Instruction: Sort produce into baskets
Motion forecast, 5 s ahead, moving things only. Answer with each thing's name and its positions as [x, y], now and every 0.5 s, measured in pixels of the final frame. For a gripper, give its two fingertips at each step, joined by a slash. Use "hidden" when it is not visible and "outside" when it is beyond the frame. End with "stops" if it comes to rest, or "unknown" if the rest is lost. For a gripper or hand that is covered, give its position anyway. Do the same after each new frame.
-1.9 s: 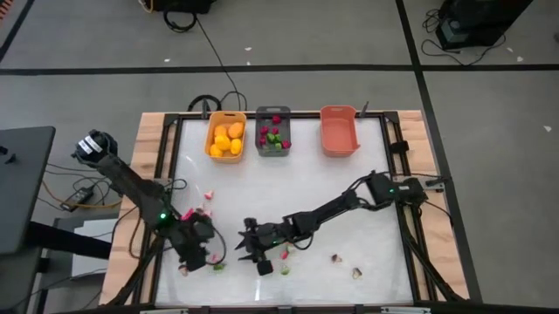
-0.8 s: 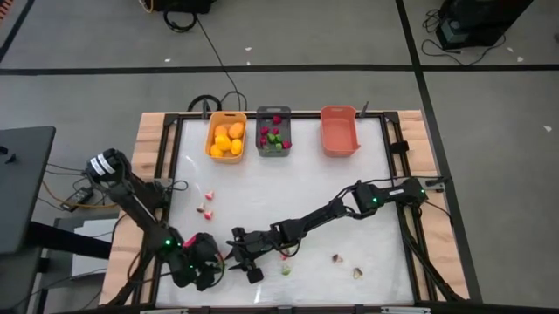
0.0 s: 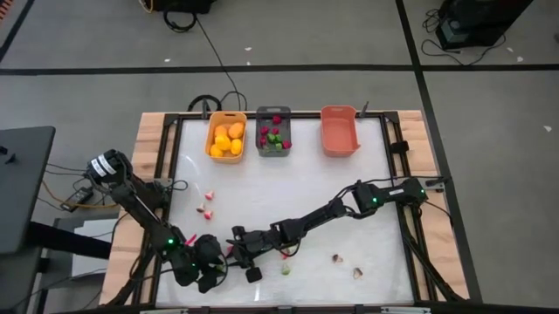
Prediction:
green strawberry: [219, 268] hidden hidden hidden hidden [213, 266] [217, 264] [220, 263] hidden [264, 233] [266, 232]
robot's left gripper: [223, 265]/[225, 275] [221, 261]/[222, 271] [221, 268]/[221, 277] [216, 263]/[217, 270] [198, 270]/[201, 279] [193, 262]/[200, 277] [211, 254]/[217, 269] [216, 256]/[222, 269] [232, 249]/[233, 255] [259, 232]/[259, 238] [265, 226]/[265, 231]
robot's right gripper: [227, 266]/[225, 260] [227, 264]/[226, 259] [230, 264]/[229, 258] [231, 264]/[229, 258] [232, 264]/[230, 258] [233, 265]/[231, 259] [233, 263]/[232, 257] [236, 262]/[234, 256] [258, 253]/[256, 248] [265, 237]/[264, 231] [266, 237]/[265, 231]

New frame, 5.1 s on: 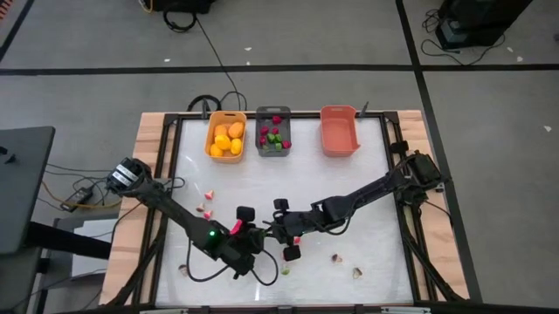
green strawberry: [266, 232] hidden [289, 220] [287, 222] [283, 225] [284, 230] hidden hidden [271, 137] stops
robot's left gripper: [266, 226]/[266, 232] [265, 224]/[265, 231] [255, 215]/[258, 229] [247, 226]/[249, 239] [261, 231]/[262, 245] [260, 225]/[264, 238] [256, 211]/[261, 224] [266, 191]/[271, 204] [261, 187]/[268, 198] [237, 186]/[242, 198] [214, 184]/[221, 194]
robot's right gripper: [266, 236]/[265, 232] [268, 227]/[268, 227] [280, 204]/[280, 203] [288, 220]/[288, 210] [283, 229]/[282, 218] [279, 230]/[279, 219] [279, 221]/[279, 217] [274, 177]/[275, 174] [266, 134]/[268, 130] [259, 131]/[265, 119] [253, 153]/[255, 141]

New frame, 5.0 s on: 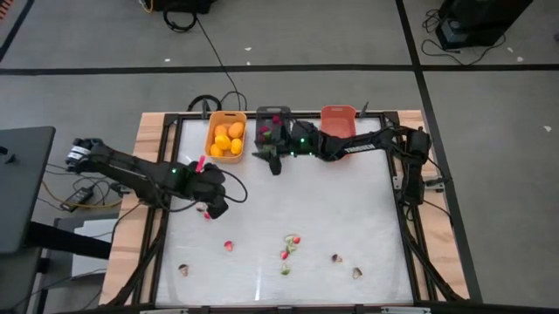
robot's left gripper: [214, 184]/[221, 194] [203, 187]/[210, 196] [204, 190]/[212, 198] [207, 190]/[214, 198] [207, 193]/[213, 199] [230, 196]/[232, 200] [264, 191]/[264, 197] [263, 190]/[263, 196] [263, 192]/[263, 197] [244, 184]/[248, 196] [245, 182]/[251, 193]
robot's right gripper: [253, 153]/[255, 141] [258, 185]/[259, 173] [261, 205]/[260, 192] [262, 207]/[260, 194] [264, 209]/[262, 198] [271, 211]/[271, 201] [269, 208]/[269, 198] [264, 195]/[265, 190] [264, 191]/[264, 190] [292, 159]/[292, 159] [335, 135]/[337, 133]

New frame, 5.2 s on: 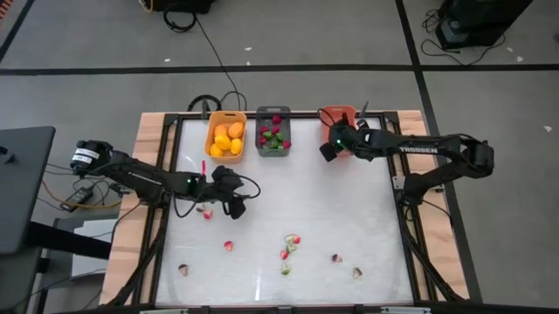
pink and white strawberry: [208, 214] hidden hidden hidden hidden hidden [260, 201] [271, 192] [300, 166] hidden hidden
robot's left gripper: [245, 185]/[250, 196] [211, 211]/[213, 224] [208, 209]/[210, 220] [217, 213]/[218, 218] [256, 209]/[256, 216] [261, 199]/[262, 206] [261, 199]/[262, 206] [254, 190]/[257, 198] [252, 189]/[255, 198] [251, 185]/[255, 193] [224, 200]/[226, 205]
robot's right gripper: [331, 138]/[338, 134] [306, 169]/[313, 160] [296, 180]/[302, 171] [292, 182]/[298, 173] [270, 207]/[272, 198] [261, 203]/[262, 195] [260, 200]/[260, 198] [270, 198]/[270, 198] [309, 156]/[309, 155] [335, 131]/[339, 128] [313, 159]/[321, 150]

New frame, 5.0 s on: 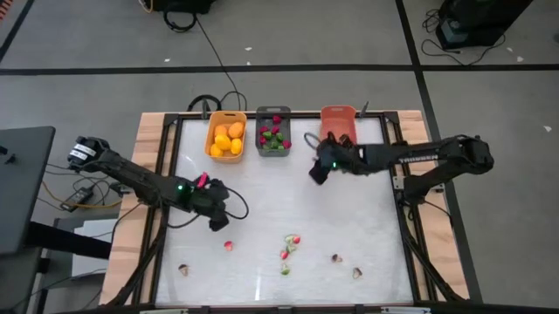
robot's left gripper: [224, 200]/[226, 205] [199, 203]/[203, 208] [194, 207]/[198, 212] [207, 208]/[207, 209] [205, 199]/[207, 202] [194, 195]/[201, 206] [205, 198]/[209, 206] [228, 208]/[229, 213] [258, 210]/[257, 217] [268, 212]/[267, 219] [270, 211]/[269, 218]
robot's right gripper: [313, 159]/[321, 150] [300, 179]/[306, 169] [298, 183]/[304, 173] [293, 186]/[299, 176] [293, 187]/[299, 177] [293, 187]/[299, 177] [293, 188]/[299, 178] [290, 189]/[295, 180] [271, 216]/[274, 205] [268, 217]/[270, 208] [270, 216]/[270, 214]

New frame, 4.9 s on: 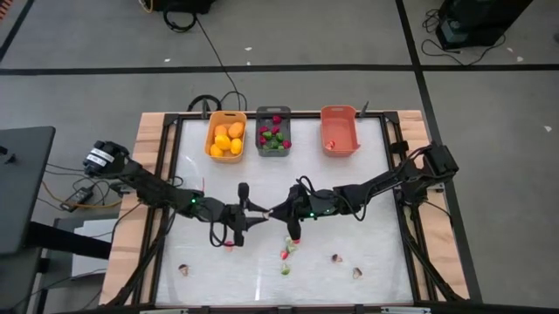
robot's left gripper: [270, 211]/[269, 218] [264, 190]/[267, 199] [252, 188]/[257, 197] [252, 192]/[255, 202] [213, 228]/[216, 236] [183, 257]/[186, 264] [182, 264]/[185, 272] [184, 260]/[185, 262] [171, 264]/[174, 271] [165, 269]/[168, 276] [189, 258]/[190, 260]
robot's right gripper: [269, 216]/[270, 212] [284, 210]/[284, 210] [330, 151]/[331, 151] [337, 140]/[343, 137] [304, 165]/[311, 159] [298, 172]/[304, 165] [297, 173]/[303, 166] [294, 173]/[300, 166] [293, 175]/[298, 168] [294, 177]/[299, 170] [288, 185]/[292, 178]

